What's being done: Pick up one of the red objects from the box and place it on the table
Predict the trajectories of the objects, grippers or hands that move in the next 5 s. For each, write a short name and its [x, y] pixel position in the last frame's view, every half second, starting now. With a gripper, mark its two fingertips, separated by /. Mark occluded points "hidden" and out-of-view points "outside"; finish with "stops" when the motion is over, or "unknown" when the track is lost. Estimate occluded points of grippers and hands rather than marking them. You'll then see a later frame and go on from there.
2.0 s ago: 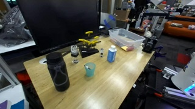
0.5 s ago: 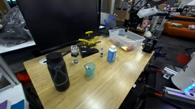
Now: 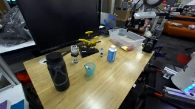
gripper: [137, 31]/[128, 31] [133, 31]/[125, 29] [133, 32]/[124, 29] [131, 35]/[123, 32] [126, 37]/[120, 34] [125, 38]/[119, 35] [125, 39]/[119, 35] [127, 40]/[121, 37] [126, 43]/[121, 39] stops

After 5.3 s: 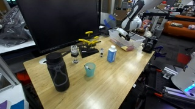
red hand tool: [120, 44] [120, 44] [120, 44] [120, 44] [120, 44] [120, 44] [120, 44] [120, 44] [121, 44] [122, 43] [122, 39]
gripper: [125, 43]/[120, 39] [126, 43]/[121, 39] [126, 44]/[122, 40] [125, 44]/[122, 41] [123, 43]/[122, 42] [123, 43]/[122, 42] [123, 42]/[122, 41] [125, 41]/[124, 40] [126, 41]/[125, 39] [126, 40]/[125, 39] [125, 39]/[124, 37]

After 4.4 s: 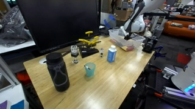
red hand tool: [122, 44] [122, 40] [121, 36] [117, 33] [113, 29] [111, 28] [111, 29] [113, 33] [114, 36] [116, 41] [118, 46]
gripper: [126, 40]/[125, 39] [125, 39]/[124, 38] [123, 37]/[123, 36] [121, 34]/[121, 32] [118, 28]/[118, 26] [114, 29]/[114, 27] [111, 30]/[111, 28] [113, 31]/[111, 29] [114, 36]/[113, 34] [116, 40]/[114, 38] [118, 46]/[116, 45]

